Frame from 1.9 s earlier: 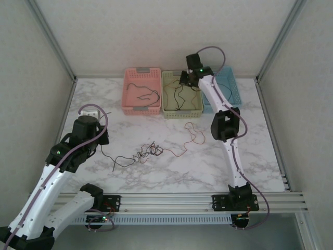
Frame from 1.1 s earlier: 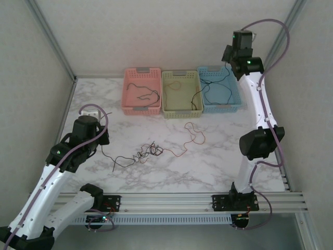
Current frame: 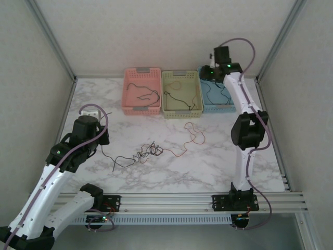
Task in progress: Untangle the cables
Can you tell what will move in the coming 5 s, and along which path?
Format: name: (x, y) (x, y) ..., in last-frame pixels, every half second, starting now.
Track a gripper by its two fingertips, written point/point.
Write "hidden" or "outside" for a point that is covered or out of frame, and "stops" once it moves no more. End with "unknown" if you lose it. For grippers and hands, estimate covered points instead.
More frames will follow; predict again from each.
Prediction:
short black cable: (180, 102) (180, 102) (180, 101) (181, 97) (184, 78) (195, 83) (206, 88) (215, 92) stops
long orange cable: (178, 143) (178, 143) (178, 143) (178, 143) (178, 143) (178, 143) (178, 143) (179, 143) (179, 144) (180, 144) (184, 119)
thin black cable: (138, 156) (138, 156) (138, 156) (138, 156) (138, 156) (138, 156) (138, 156) (138, 156) (138, 156) (138, 156) (142, 147)
robot's right gripper: (203, 74)/(211, 76) (174, 96)/(182, 94) (181, 102)/(189, 100) (185, 105)/(186, 105) (187, 80)/(188, 80) (226, 81)/(226, 81) (215, 86)/(223, 88) (190, 124)/(201, 123) (187, 136)/(198, 133) (193, 134)/(193, 134) (208, 82)/(208, 81)

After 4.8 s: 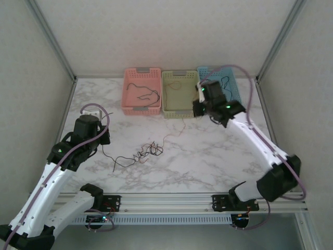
long orange cable: (173, 131) (206, 95) (236, 95) (213, 119) (193, 137) (187, 145) (181, 153) (180, 154) (181, 154) (182, 152) (183, 149)
long black cable: (121, 150) (120, 139) (122, 137) (119, 141) (119, 146) (124, 149) (129, 152) (131, 153) (131, 153) (131, 151) (132, 147)
thin black cable: (138, 156) (150, 131) (157, 135) (152, 148) (148, 156) (148, 156) (148, 156) (148, 156) (148, 156) (148, 153) (149, 149)
robot's left gripper: (101, 129)/(102, 129) (79, 124)/(79, 124) (80, 125)/(81, 125) (79, 126)/(79, 126) (95, 122)/(95, 122) (88, 124)/(102, 118) (120, 148)/(133, 145) (123, 146)/(138, 145) (130, 135)/(144, 142) (131, 146)/(139, 157) (133, 149)/(133, 149)
robot's right gripper: (197, 105)/(197, 105) (243, 55)/(243, 55) (296, 50)/(297, 50) (302, 78)/(302, 78) (214, 126)/(215, 126) (197, 130)/(208, 130) (165, 147)/(175, 145) (165, 149)/(170, 148) (170, 146)/(170, 146) (171, 145)/(171, 145) (175, 143)/(175, 143)

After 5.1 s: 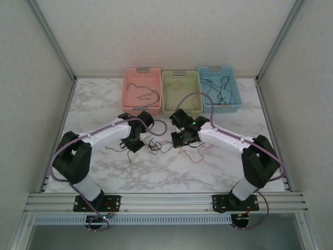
long orange cable: (184, 148) (200, 142) (217, 135) (225, 131) (220, 132) (215, 132) (215, 134) (215, 136) stops
long black cable: (132, 147) (113, 144) (93, 140) (92, 130) (119, 108) (146, 86) (181, 71) (203, 76) (218, 82) (210, 89) (213, 90)
coiled black cable: (155, 146) (153, 138) (151, 131) (150, 127) (150, 127) (150, 127) (150, 127) (150, 127) (150, 127) (150, 127) hidden
thin black cable: (149, 148) (165, 144) (181, 140) (192, 139) (196, 143) (200, 147) stops
robot's left gripper: (131, 146)/(131, 146) (107, 132)/(107, 132) (96, 133)/(96, 133) (91, 131)/(91, 131) (118, 132)/(118, 132) (142, 76)/(142, 76) (201, 46)/(201, 46) (219, 61)/(219, 61) (226, 68)/(226, 68) (215, 91)/(219, 92) (214, 80)/(226, 83)
robot's right gripper: (177, 142)/(177, 142) (212, 130)/(212, 130) (235, 111)/(235, 111) (245, 115)/(245, 115) (226, 112)/(226, 112) (224, 115)/(224, 115) (223, 123)/(223, 124) (225, 127)/(225, 127) (225, 128)/(225, 128) stops

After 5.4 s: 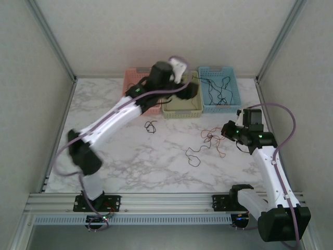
coiled black cable: (150, 127) hidden hidden hidden hidden hidden hidden hidden (217, 97) stops
robot's left gripper: (183, 80)/(197, 85) (140, 125)/(156, 125) (143, 125)/(155, 123) (154, 122)/(154, 122) (148, 121)/(160, 120) (146, 130)/(152, 129) (159, 118)/(159, 118) (200, 80)/(200, 80) (202, 93)/(217, 94) (179, 101)/(191, 108) (184, 145)/(195, 153)

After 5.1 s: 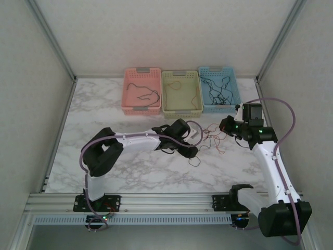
long orange cable: (215, 135) (215, 135) (220, 134) (222, 124) (208, 94) (195, 65) (187, 82) (182, 92) stops
thin black cable: (199, 148) (195, 146) (151, 134) (98, 124) (109, 132) (120, 140) (127, 136) (143, 124) (175, 101) (207, 78) (219, 80)
robot's left gripper: (186, 144)/(196, 152) (187, 148)/(189, 149) (131, 110)/(131, 110) (69, 117)/(69, 117) (93, 114)/(93, 114) (108, 120)/(108, 120) (116, 118)/(116, 118) (131, 99)/(131, 99) (149, 98)/(149, 98) (115, 98)/(134, 98) (93, 120)/(115, 116)
robot's right gripper: (221, 125)/(221, 125) (222, 125)/(222, 125) (235, 116)/(235, 116) (252, 118)/(252, 118) (212, 42)/(212, 42) (202, 14)/(202, 14) (182, 66)/(189, 68) (172, 91)/(183, 85) (154, 116)/(157, 108) (190, 67)/(190, 67) (221, 63)/(221, 63)

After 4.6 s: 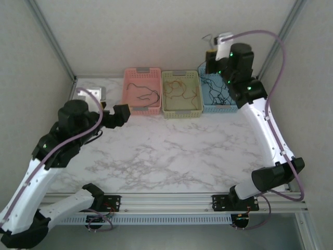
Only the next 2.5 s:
thin black cable: (213, 73) (218, 81) (217, 88) (218, 93) stops
robot's left gripper: (105, 104)/(125, 103) (93, 120)/(115, 116) (97, 120)/(119, 116) (88, 126)/(109, 120) (88, 129)/(107, 124) (92, 123)/(110, 119)
robot's right gripper: (208, 52)/(208, 52) (216, 74)/(217, 74) (211, 73)/(220, 75) (220, 92)/(236, 96) (228, 128)/(242, 131) (223, 122)/(240, 126)

